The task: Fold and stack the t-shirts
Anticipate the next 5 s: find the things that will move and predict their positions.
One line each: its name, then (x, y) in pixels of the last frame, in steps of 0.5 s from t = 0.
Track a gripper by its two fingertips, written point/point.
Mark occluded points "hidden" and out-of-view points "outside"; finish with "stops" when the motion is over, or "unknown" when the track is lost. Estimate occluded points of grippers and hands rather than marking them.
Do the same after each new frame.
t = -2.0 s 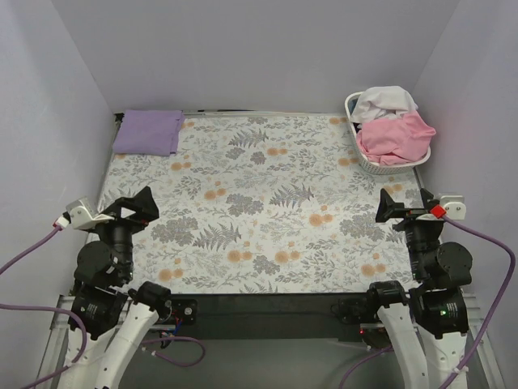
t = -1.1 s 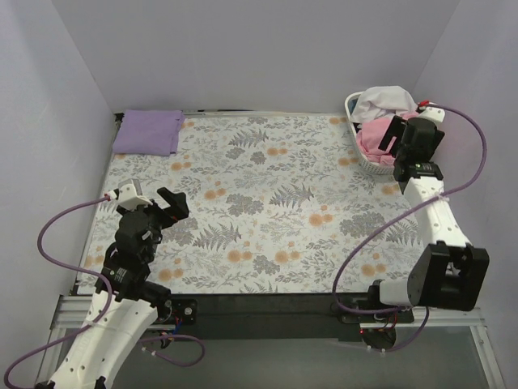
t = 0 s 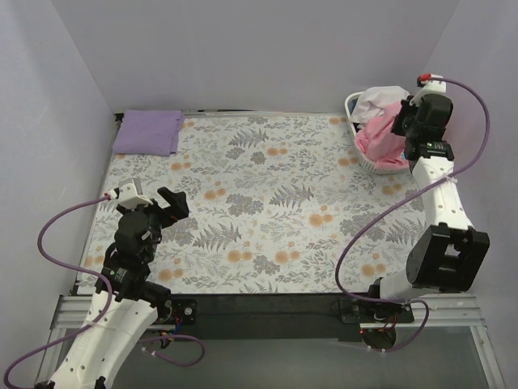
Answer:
pink t-shirt: (387, 136) (309, 163) (274, 194) stops
robot's left gripper: (167, 205)/(178, 185) (167, 205)/(178, 185) (186, 213)/(198, 192) (190, 221)/(200, 197) (187, 219)/(196, 195) (187, 219)/(196, 195) (188, 219)/(198, 196) (193, 212)/(203, 195) (195, 204)/(200, 194) (196, 199)/(200, 193) (198, 200)/(200, 197)
robot's right gripper: (397, 117)/(397, 117) (265, 138)/(274, 133) (296, 186)/(310, 179) (335, 201)/(349, 201) (337, 202)/(348, 203) (339, 201)/(348, 202) (343, 201)/(343, 201) stops

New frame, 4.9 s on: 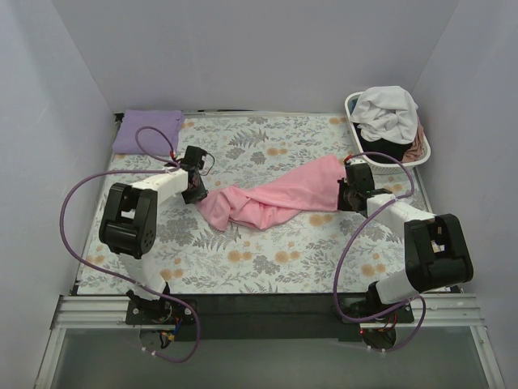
pink t-shirt: (276, 195) (271, 168) (267, 141) (249, 139) (253, 187) (258, 214) (261, 220) (261, 225) (261, 231) (263, 234) (263, 234)
robot's left gripper: (198, 201)/(201, 197) (198, 189)/(198, 189) (168, 90)/(168, 90) (70, 90)/(70, 90) (136, 75)/(136, 75) (193, 151)/(193, 151) (195, 152)/(195, 152) (186, 155)/(186, 155) (187, 177)/(187, 177) (190, 194)/(190, 194) (191, 198)/(191, 198)
robot's right gripper: (343, 204)/(343, 204) (343, 201)/(343, 201) (361, 118)/(361, 118) (392, 126)/(392, 126) (372, 122)/(372, 122) (341, 165)/(341, 165) (345, 161)/(345, 161) (349, 172)/(349, 172) (353, 188)/(353, 188) (354, 198)/(354, 198) (354, 200)/(354, 200)

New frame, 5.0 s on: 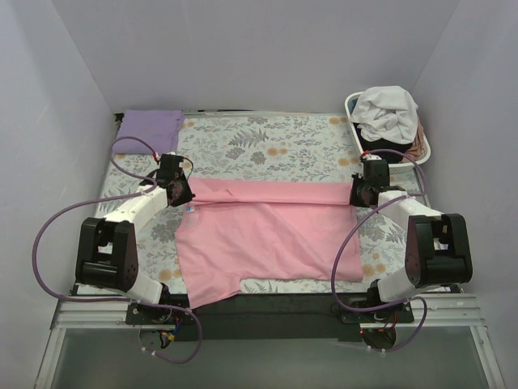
robot's left gripper: (191, 198)/(191, 198) (192, 209)/(192, 209) (190, 215)/(200, 197) (215, 209)/(230, 191) (220, 232)/(234, 215) (228, 200)/(240, 183) (240, 223)/(253, 205) (228, 207)/(238, 190) (190, 186)/(194, 172) (189, 183)/(191, 178) (187, 183)/(187, 183)
robot's right gripper: (354, 200)/(354, 200) (351, 202)/(359, 203) (332, 188)/(346, 189) (320, 194)/(335, 192) (322, 195)/(337, 193) (323, 190)/(336, 190) (323, 192)/(336, 191) (328, 191)/(341, 191) (333, 185)/(344, 186) (336, 190)/(343, 191) (340, 189)/(345, 190)

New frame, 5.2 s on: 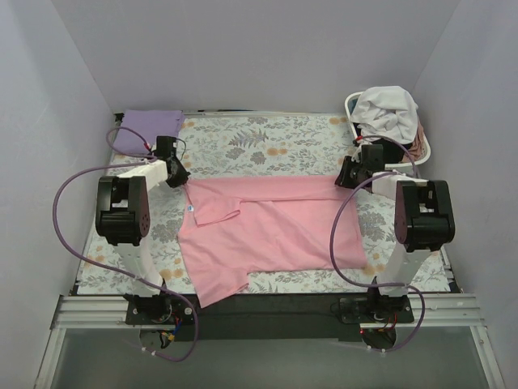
pink t-shirt: (263, 229) (257, 205) stops
robot's left gripper: (186, 180)/(186, 180) (180, 160)/(181, 156) (185, 180)/(191, 166) (195, 222)/(196, 219) (193, 225)/(194, 223) stops
robot's right gripper: (337, 181)/(343, 182) (330, 156)/(338, 156) (340, 186)/(349, 187) (341, 212)/(347, 212) (342, 213)/(343, 213) (346, 210)/(346, 210) (350, 203)/(352, 203) (339, 204)/(343, 205) (337, 204)/(344, 206) (338, 205)/(339, 205) (347, 202)/(347, 202)

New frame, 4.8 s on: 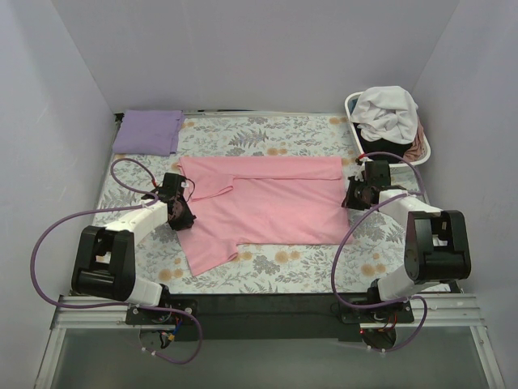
pink t-shirt: (257, 205) (260, 206) (260, 206) (258, 202) (256, 195) (256, 192) (257, 193) stops
robot's left gripper: (192, 224)/(192, 224) (191, 224)/(192, 224) (191, 224)/(192, 223) (190, 224)/(191, 223) (189, 220)/(190, 218) (184, 213)/(189, 199) (178, 222)/(184, 208) (179, 226)/(185, 212) (187, 233)/(191, 226) stops
robot's right gripper: (344, 204)/(344, 204) (345, 203)/(350, 204) (335, 188)/(341, 188) (324, 184)/(330, 185) (324, 169)/(330, 170) (326, 175)/(336, 175) (338, 219)/(346, 219) (348, 219)/(359, 221) (348, 219)/(361, 220) (347, 221)/(360, 222) (352, 226)/(365, 228)

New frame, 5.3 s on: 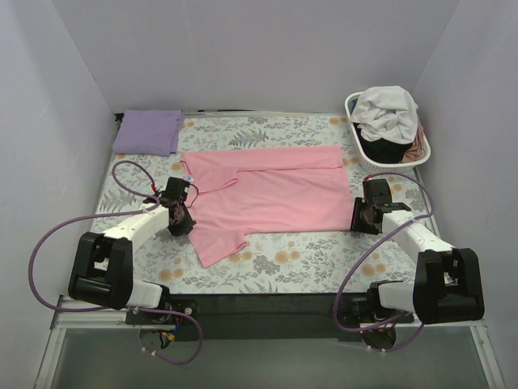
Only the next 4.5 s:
pink t-shirt: (260, 194) (260, 194) (260, 194) (261, 191) (261, 183) (262, 177) stops
robot's left gripper: (190, 230)/(190, 230) (190, 230)/(190, 230) (190, 228)/(190, 228) (188, 214)/(188, 214) (189, 182)/(189, 182) (187, 177)/(187, 177) (189, 181)/(189, 180) (187, 192)/(196, 173) (200, 217)/(206, 206) (205, 207)/(205, 207)
robot's right gripper: (354, 228)/(364, 230) (354, 226)/(364, 227) (356, 226)/(357, 226) (359, 214)/(359, 214) (353, 188)/(353, 188) (353, 179)/(353, 179) (350, 180)/(351, 180) (338, 177)/(352, 177) (313, 211)/(330, 208) (312, 213)/(328, 210)

